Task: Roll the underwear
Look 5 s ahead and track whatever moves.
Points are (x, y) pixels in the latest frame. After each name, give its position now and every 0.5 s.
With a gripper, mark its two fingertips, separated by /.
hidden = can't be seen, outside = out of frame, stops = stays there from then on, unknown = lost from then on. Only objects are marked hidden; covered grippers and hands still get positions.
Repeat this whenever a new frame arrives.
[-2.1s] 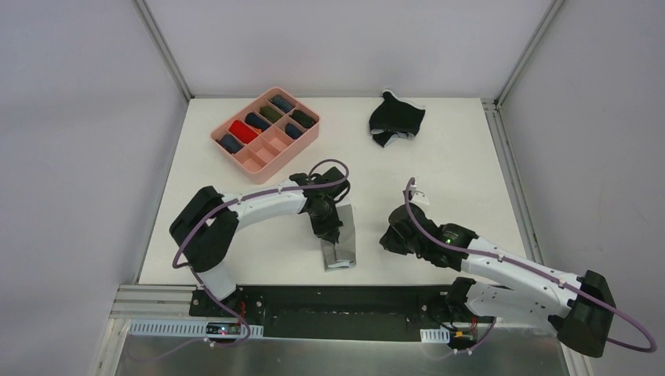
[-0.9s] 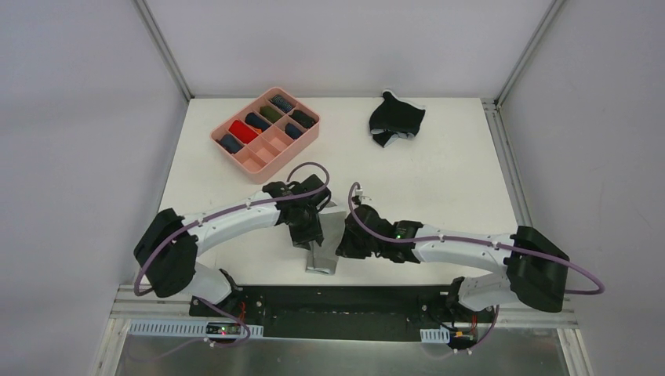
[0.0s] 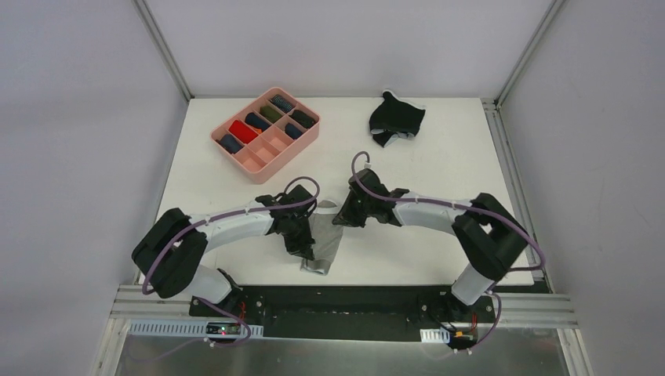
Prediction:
grey underwear with white waistband: (324, 237) (324, 236) (322, 233) (318, 230) stops
robot's left gripper: (312, 256)/(313, 256) (317, 250)/(318, 249) (314, 226)/(316, 225) (309, 224)/(310, 224) (300, 233)/(307, 230) (302, 249)/(310, 247) (308, 242)/(308, 241) (294, 247)/(295, 247) (287, 242)/(295, 240) (301, 246)/(302, 246) (299, 247)/(300, 247)
robot's right gripper: (335, 221)/(335, 221) (332, 216)/(332, 217) (336, 243)/(338, 244) (329, 262)/(330, 262) (326, 247)/(331, 248) (358, 235)/(363, 236) (359, 234)/(364, 236) (359, 234)/(364, 236) (359, 235)/(363, 236) (325, 245)/(326, 246) (313, 250)/(313, 250)

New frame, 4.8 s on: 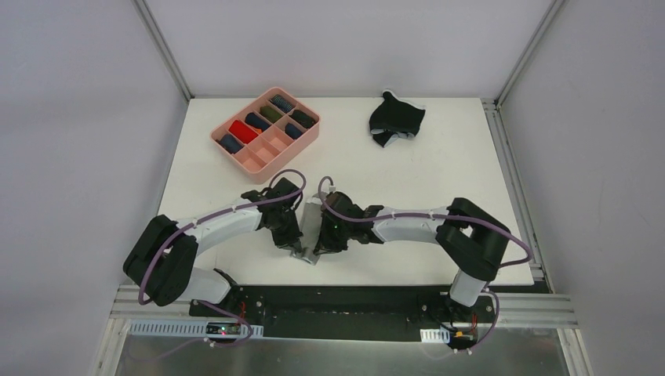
robot's left gripper: (299, 248)/(299, 248) (295, 238)/(298, 237) (265, 227)/(269, 225) (254, 230)/(257, 228) (252, 237)/(255, 235) (259, 247)/(271, 237) (277, 263)/(295, 240) (283, 265)/(297, 243) (288, 261)/(303, 238) (295, 254)/(302, 242) (299, 248)/(299, 247)
robot's right gripper: (315, 252)/(316, 252) (320, 244)/(323, 244) (304, 256)/(311, 250) (301, 262)/(311, 249) (301, 255)/(304, 251) (305, 251)/(305, 251) (305, 260)/(305, 260) stops

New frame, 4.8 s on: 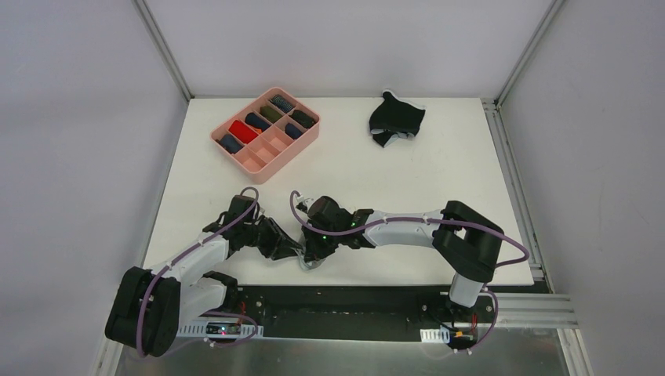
robot's left gripper: (298, 250)/(301, 245) (299, 247)/(300, 246) (299, 245)/(299, 244) (299, 245)/(299, 244) (299, 245)/(299, 244) (293, 241)/(298, 231) (295, 242)/(298, 237) (296, 243)/(299, 238) (297, 243)/(300, 239) (297, 243)/(300, 239) (301, 237)/(303, 233)
robot's right gripper: (307, 259)/(307, 259) (305, 260)/(316, 254) (302, 266)/(318, 250) (301, 263)/(310, 250) (307, 254)/(307, 253) (307, 255)/(307, 254) (309, 251)/(309, 251) (309, 250)/(309, 250) (310, 245)/(310, 245) stops

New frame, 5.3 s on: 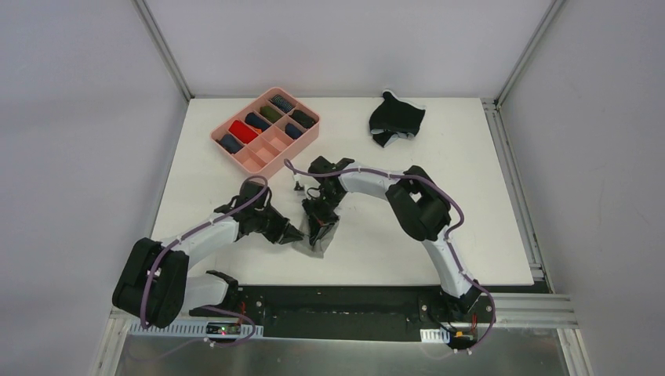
robot's right gripper: (313, 243)/(314, 243) (309, 234)/(318, 233) (314, 240)/(325, 238) (312, 235)/(320, 234) (318, 236)/(320, 236) (317, 232)/(317, 232) (319, 233)/(319, 233) (319, 234)/(319, 234) (317, 236)/(318, 236) (319, 242)/(329, 239) (314, 261)/(322, 249)

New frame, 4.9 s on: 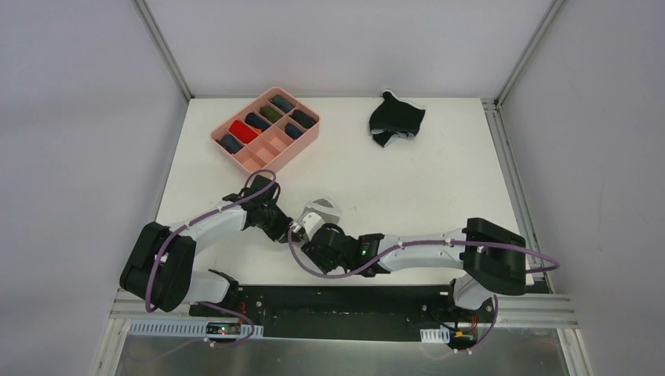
robot's left gripper: (296, 239)/(299, 236) (296, 239)/(299, 236) (296, 239)/(299, 236) (295, 239)/(298, 236) (292, 239)/(296, 235) (276, 235)/(292, 213) (281, 257)/(299, 233) (291, 248)/(297, 238) (293, 244)/(294, 243) stops
robot's right gripper: (316, 259)/(325, 248) (304, 258)/(311, 243) (305, 251)/(314, 237) (307, 254)/(315, 240) (307, 243)/(308, 243) (307, 248)/(308, 247) (308, 251)/(309, 250) (308, 253)/(308, 253) (306, 265)/(316, 249) (313, 270)/(321, 245) (306, 267)/(313, 247)

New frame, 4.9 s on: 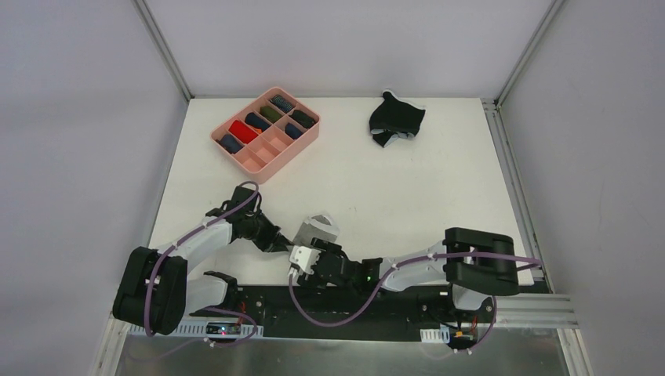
robot's left gripper: (292, 246)/(293, 245) (292, 245)/(293, 244) (288, 241)/(295, 230) (288, 236)/(294, 227) (295, 236)/(298, 232) (304, 230)/(306, 227) (309, 230)/(310, 228) (310, 230)/(311, 228) (310, 230)/(312, 229) (309, 227)/(311, 225) (294, 224)/(303, 211)
robot's right gripper: (308, 269)/(316, 246) (308, 255)/(310, 252) (309, 247)/(310, 245) (310, 246)/(311, 245) (312, 246)/(312, 246) (314, 244)/(315, 244) (317, 246)/(326, 244) (325, 251)/(335, 238) (319, 252)/(326, 238) (319, 238)/(320, 238) (319, 238)/(319, 238)

